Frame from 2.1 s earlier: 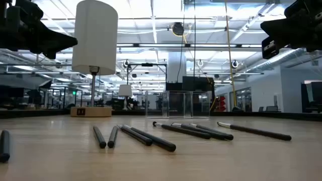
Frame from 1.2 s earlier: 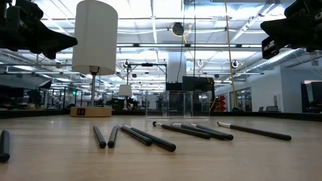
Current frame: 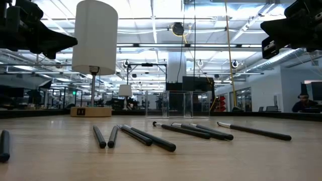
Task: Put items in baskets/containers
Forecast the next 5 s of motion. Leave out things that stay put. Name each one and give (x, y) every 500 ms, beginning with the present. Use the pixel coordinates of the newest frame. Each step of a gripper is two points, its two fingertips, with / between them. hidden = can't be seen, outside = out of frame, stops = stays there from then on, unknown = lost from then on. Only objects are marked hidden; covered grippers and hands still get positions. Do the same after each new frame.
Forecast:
robot's left gripper: (77, 42)/(76, 40) (77, 42)/(76, 40) (77, 42)/(76, 40) (77, 42)/(76, 40) (77, 42)/(76, 40) (77, 42)/(76, 40) (77, 42)/(76, 40) (77, 42)/(76, 40) (77, 42)/(76, 40) (77, 40)/(76, 38) (77, 35)/(76, 33)
robot's right gripper: (263, 32)/(263, 32) (263, 32)/(263, 32) (263, 32)/(263, 32) (263, 32)/(263, 32) (263, 32)/(263, 32) (263, 32)/(263, 32) (263, 32)/(263, 32) (263, 32)/(263, 32) (263, 32)/(263, 32) (261, 32)/(261, 32) outside

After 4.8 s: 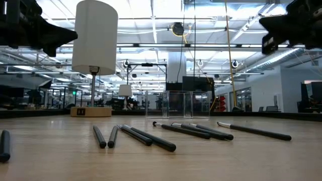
black makeup brush with silver ferrule: (254, 131) (254, 131) (254, 131) (254, 131) (254, 131) (254, 131) (254, 131) (258, 130) (261, 129) (268, 127) (258, 119)
robot's left gripper: (77, 35)/(76, 33) (77, 29)/(76, 28) (76, 23)/(75, 21) stops
robot's right gripper: (261, 25)/(261, 25) outside (218, 2)/(218, 2) (233, 35)/(234, 36) (218, 67)/(222, 72) (225, 83)/(237, 90) (222, 105)/(235, 111) (235, 127)/(246, 127) (246, 129)/(249, 127) (247, 129)/(247, 129) (243, 126)/(243, 126)

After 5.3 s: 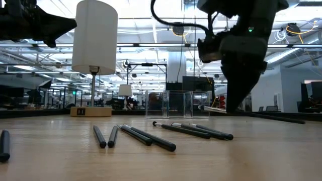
black makeup brush with silver ferrule: (252, 115) (194, 44) (190, 33) (190, 53) (191, 62) (196, 72) (195, 84) (191, 92) (191, 92) (191, 96) (191, 99)
robot's right gripper: (228, 108)/(228, 108) (180, 29)/(180, 29) (189, 17)/(189, 17) (189, 43)/(189, 43) (195, 51)/(195, 51) (196, 61)/(196, 61) (194, 75)/(194, 75) (190, 85)/(190, 85) (190, 86)/(190, 86) (189, 70)/(191, 71) (199, 81)/(199, 81)

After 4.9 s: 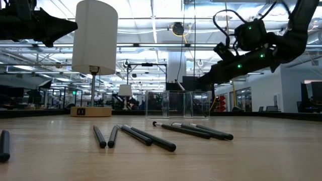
black makeup brush with silver ferrule: (212, 131) (212, 131) (212, 131) (212, 131) (212, 131) (212, 131) (212, 131) (212, 131) (212, 131) (212, 131) (221, 131)
robot's left gripper: (77, 26)/(76, 24) (77, 29)/(77, 27) (77, 29)/(77, 27) (78, 31)/(78, 30) (78, 33)/(78, 31) (78, 31)/(78, 29) (77, 29)/(77, 27) (78, 32)/(78, 30) stops
robot's right gripper: (199, 80)/(199, 80) (196, 93)/(196, 93) (196, 101)/(196, 101) (195, 102)/(195, 102) (201, 67)/(201, 67) (202, 30)/(202, 30) (166, 8)/(166, 8) (166, 58)/(166, 59) (187, 87)/(195, 89) (195, 110)/(204, 111) (202, 136)/(210, 134)

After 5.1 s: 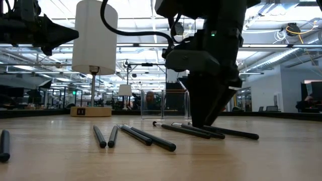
black makeup brush with silver ferrule: (224, 131) (225, 131) (230, 128) (218, 113) (171, 55) (153, 34) (161, 42) (163, 58) (162, 70) (165, 76) (168, 87)
robot's right gripper: (207, 140)/(214, 137) (233, 144)/(234, 141) (238, 144)/(238, 144) (207, 113)/(207, 113) (159, 52)/(159, 52) (139, 21)/(139, 21) (166, 42)/(166, 42) (164, 52)/(164, 52) (163, 64)/(163, 64) (165, 70)/(165, 70) (168, 82)/(168, 82)

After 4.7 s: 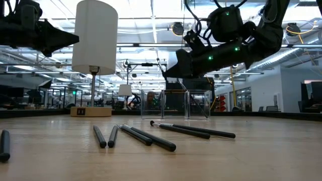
black makeup brush with silver ferrule: (167, 81) (169, 91) (170, 94) (170, 95) (171, 100) stops
black makeup brush with silver ferrule: (5, 145) (5, 145) (5, 145) (5, 145) (5, 145) (5, 145) (5, 145) (5, 145) (5, 143) (7, 140) (8, 137)
robot's left gripper: (79, 40)/(78, 38) (79, 40)/(78, 38) (79, 40)/(78, 38) (79, 40)/(78, 38) (79, 40)/(78, 38) (78, 39)/(77, 37) (74, 31)/(72, 28) (87, 23)/(86, 22) (77, 32)/(76, 31) (79, 102)/(78, 101) (4, 147)/(2, 147)
robot's right gripper: (166, 75)/(166, 75) (169, 85)/(169, 85) (170, 87)/(170, 87) (170, 89)/(170, 89) (169, 87)/(170, 87) (167, 56)/(168, 57) (184, 44)/(184, 44) (189, 48)/(189, 48) (188, 38)/(188, 38) (188, 36)/(188, 36) (188, 28)/(188, 28)

